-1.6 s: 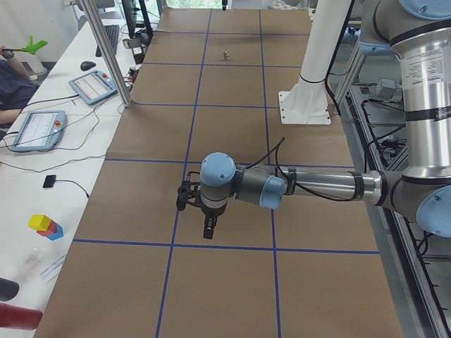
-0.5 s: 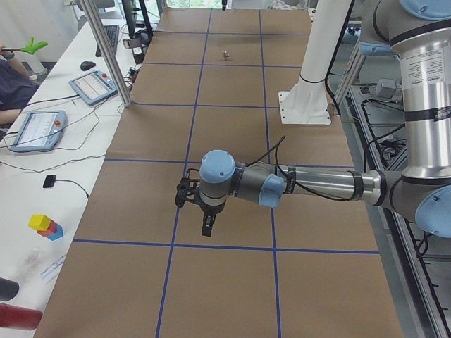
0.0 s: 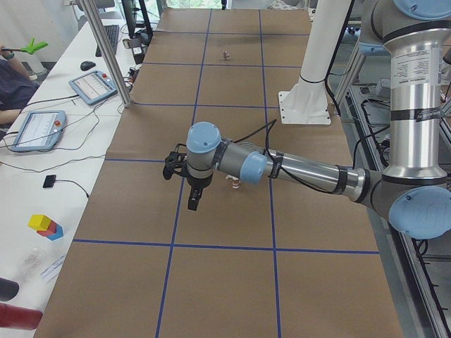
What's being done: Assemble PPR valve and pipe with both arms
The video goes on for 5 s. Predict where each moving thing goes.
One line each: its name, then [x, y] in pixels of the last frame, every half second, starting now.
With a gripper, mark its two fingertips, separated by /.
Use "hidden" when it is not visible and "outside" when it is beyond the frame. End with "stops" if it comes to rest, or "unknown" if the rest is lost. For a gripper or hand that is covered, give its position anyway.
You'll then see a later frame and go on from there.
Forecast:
white and brass PPR valve: [235, 180] [235, 180] [235, 180] [235, 180] [235, 180] [235, 180] [235, 180] [235, 180] [235, 176] [234, 172] [223, 128]
robot's left gripper: [194, 209]/[201, 186] [205, 180]/[211, 161] [222, 173]/[225, 156] [231, 179]/[233, 162] [234, 184]/[236, 168] [236, 186]/[238, 170] [237, 185]/[238, 173] [237, 185]/[238, 174] [237, 183]/[238, 175] [235, 170]/[236, 162] [224, 118]/[225, 112]

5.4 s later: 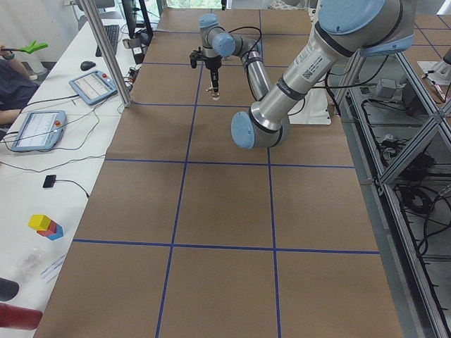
robot's left gripper: [218, 94]/[217, 89] [207, 91]/[207, 86] [208, 98]/[209, 92] [212, 99]/[212, 94] [213, 100]/[213, 95] [214, 101]/[215, 96] [215, 102]/[215, 97] [214, 103]/[215, 94] [212, 100]/[214, 90] [206, 98]/[208, 86] [204, 113]/[208, 100]
robot's right gripper: [225, 11]/[226, 5] [223, 11]/[225, 6] [223, 13]/[224, 7] [223, 13]/[225, 7] [223, 13]/[225, 7] [224, 13]/[225, 8] [224, 13]/[225, 7] [224, 13]/[225, 7] [224, 13]/[225, 7] [223, 13]/[225, 7] [223, 19]/[222, 13]

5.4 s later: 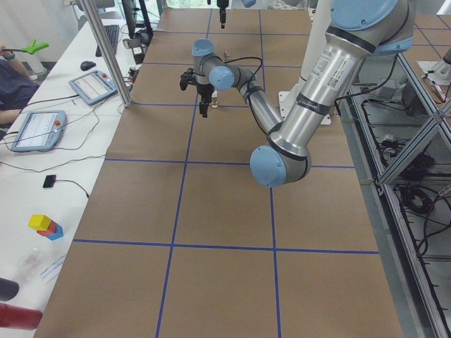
robot's right gripper: [224, 31]/[223, 25] [225, 43]/[223, 36] [225, 48]/[223, 42] [224, 53]/[223, 46] [226, 57]/[224, 50] [227, 58]/[226, 51] [228, 58]/[227, 54] stops

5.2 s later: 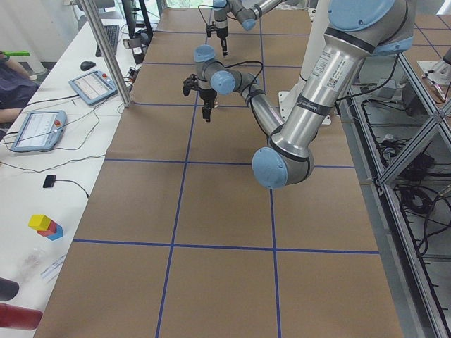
small metal pipe fitting: [225, 54] [216, 45] [206, 49] [206, 62] [207, 75] [209, 84] [210, 85] [212, 87] stops
robot's left gripper: [208, 122]/[213, 109] [208, 123]/[212, 109] [199, 136]/[206, 122] [197, 157]/[205, 141] stops
robot's right gripper: [226, 56]/[226, 54] [216, 46]/[216, 44] [206, 49]/[207, 46] [206, 68]/[207, 65] [207, 82]/[208, 79] [209, 88]/[211, 85] [211, 89]/[212, 86] stops

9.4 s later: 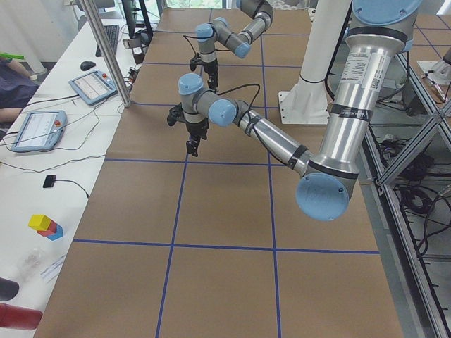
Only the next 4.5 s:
robot's left gripper: [196, 156]/[204, 141] [196, 156]/[204, 141] [196, 155]/[204, 140] [192, 159]/[201, 143] [173, 198]/[186, 179] [179, 235]/[191, 211] [190, 252]/[201, 228] stops
robot's right gripper: [215, 94]/[217, 88] [214, 94]/[216, 87] [211, 83]/[213, 75] [208, 56]/[209, 47] [209, 23]/[206, 15] [218, 2]/outside [223, 1]/outside outside stops

